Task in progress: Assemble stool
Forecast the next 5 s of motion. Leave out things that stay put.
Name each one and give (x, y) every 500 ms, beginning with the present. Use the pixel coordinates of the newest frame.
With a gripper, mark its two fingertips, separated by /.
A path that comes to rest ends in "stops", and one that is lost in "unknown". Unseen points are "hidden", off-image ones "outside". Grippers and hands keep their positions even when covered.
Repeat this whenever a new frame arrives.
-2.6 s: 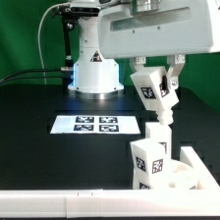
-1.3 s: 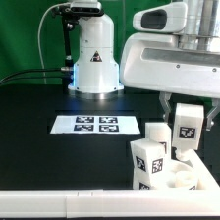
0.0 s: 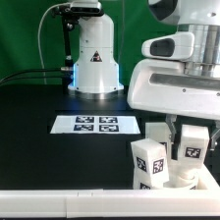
white stool leg: (192, 151) (193, 155) (194, 156) (195, 155) (195, 155) (195, 155) (195, 155) (190, 154) (183, 154) (182, 155) (184, 154)
white stool leg: (151, 164) (151, 165) (152, 165) (152, 165) (152, 165) (152, 165) (152, 165) (152, 165) (146, 162) stops
white stool leg: (158, 147) (158, 147) (157, 147) (157, 147) (157, 147) (157, 147) (157, 147) (157, 147) (165, 146) stops
gripper: (180, 144)/(204, 148) (181, 150)/(205, 154) (185, 150)/(207, 155) (185, 150)/(208, 155) (171, 137)/(215, 145) (176, 132)/outside (174, 139)/(218, 148) (186, 140)/(207, 148) (182, 142)/(193, 148) (185, 142)/(187, 149) (198, 145)/(192, 151)

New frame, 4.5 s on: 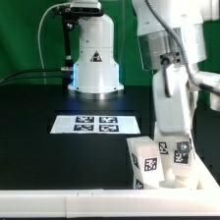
white stool leg: (182, 155) (184, 154) (184, 154) (184, 154) (184, 154) (184, 154) (182, 154) (183, 153) (184, 152) (187, 153) (190, 155)
white stool leg: (165, 146) (164, 146) (164, 146) (164, 146) (164, 146) (164, 146) (163, 147) (161, 146) (160, 146) (160, 146) (162, 146)
gripper: (185, 142)/(187, 149) (198, 145)/(192, 151) (196, 128)/(209, 139) (186, 125)/(217, 134) (174, 125)/(218, 127) (174, 125)/(213, 122) (163, 140)/(193, 133) (172, 150)/(195, 143) (174, 148)/(193, 146) (176, 148)/(199, 150) (180, 148)/(197, 154)

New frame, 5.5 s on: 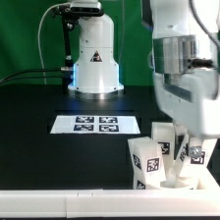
white stool leg: (194, 157) (194, 158) (194, 159) (194, 159) (194, 159) (194, 159) (194, 159) (194, 160) (193, 160) (189, 161) (184, 161)
gripper: (183, 148)/(193, 154) (192, 148)/(192, 157) (189, 131)/(218, 140) (183, 133)/outside (179, 137)/outside (186, 140)/(214, 133) (195, 157)/(207, 145) (195, 154)/(206, 148) (186, 151)/(208, 152) (180, 151)/(204, 154) (176, 149)/(193, 156)

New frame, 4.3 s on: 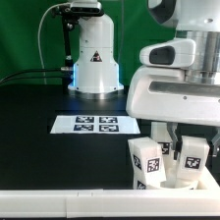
white stool leg: (192, 161) (186, 161) (183, 161) (184, 160) (184, 160) (182, 159) stops
gripper: (182, 151)/(206, 154) (176, 149)/(194, 156) (177, 148)/(185, 156) (186, 147)/(183, 154) (187, 147)/(181, 153) (190, 136)/(189, 147) (183, 128)/(207, 136) (172, 126)/(217, 128) (170, 127)/(213, 127) (174, 129)/(208, 127) (178, 143)/(205, 136)

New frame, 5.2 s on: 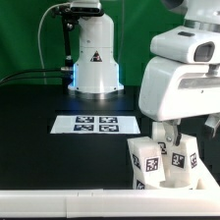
white stool leg: (182, 159) (183, 159) (184, 159) (185, 159) (191, 162) (193, 164) stops
white stool leg: (147, 162) (145, 160) (143, 157) (141, 155) (145, 159) stops
white stool leg: (163, 146) (165, 146) (167, 146) (169, 146) (167, 146) stops
gripper: (176, 144)/(204, 138) (177, 153)/(201, 149) (179, 151)/(199, 152) (178, 148)/(199, 155) (185, 149)/(198, 158) (194, 152)/(193, 161) (196, 145)/(202, 160) (187, 140)/outside (181, 135)/outside (176, 137)/outside (195, 139)/outside

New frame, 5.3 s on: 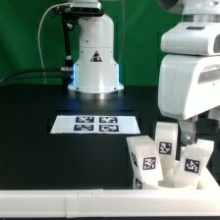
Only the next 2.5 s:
white stool leg: (193, 163) (192, 163) (190, 163) (184, 164) (170, 166) (153, 166)
white stool leg: (145, 161) (145, 159) (144, 157) (142, 153) (143, 148) (159, 147)
white stool leg: (166, 146) (167, 146) (168, 146) (173, 146) (184, 150) (192, 159)
gripper: (191, 143)/(208, 132) (190, 165)/(199, 152) (187, 162)/(196, 155) (170, 161)/(191, 160) (159, 160)/(183, 162) (146, 159)/(164, 166)

